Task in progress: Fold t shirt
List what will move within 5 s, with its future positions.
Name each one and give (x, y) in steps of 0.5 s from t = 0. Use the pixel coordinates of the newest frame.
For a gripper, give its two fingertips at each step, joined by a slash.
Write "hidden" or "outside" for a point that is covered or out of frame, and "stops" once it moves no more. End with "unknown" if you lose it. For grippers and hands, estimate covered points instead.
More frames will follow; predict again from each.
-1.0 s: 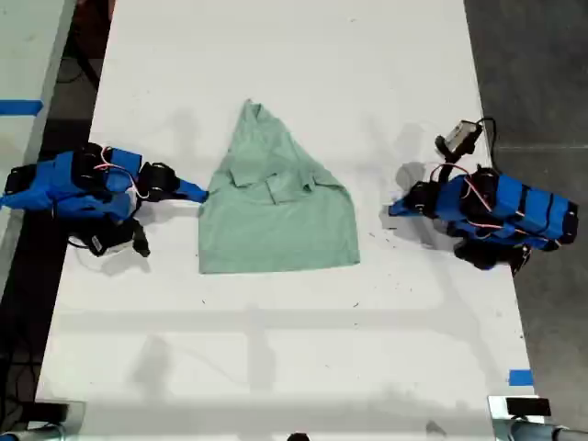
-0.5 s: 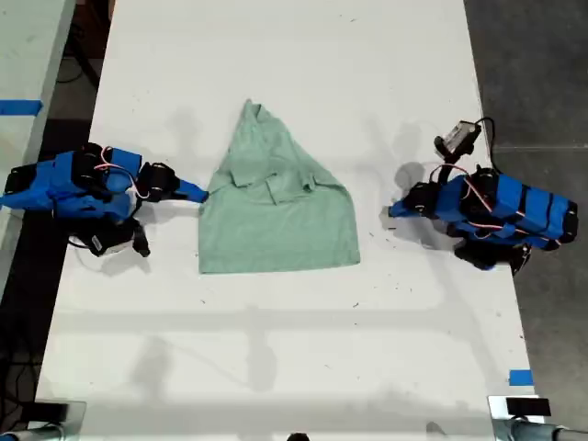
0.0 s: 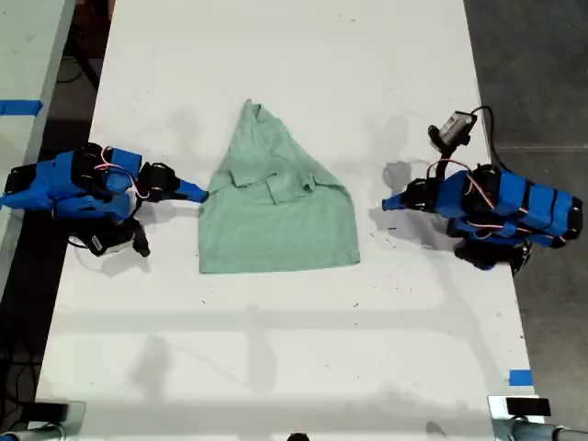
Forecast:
green t-shirt: (272, 206) (272, 206) (269, 204) (265, 202) stops
robot's right gripper: (388, 204)/(391, 205) (358, 216)/(371, 217) (349, 213)/(351, 213) (315, 201)/(316, 201) (283, 207)/(285, 207) (308, 200)/(309, 200) (369, 209)/(370, 210) (381, 215)/(382, 216) stops

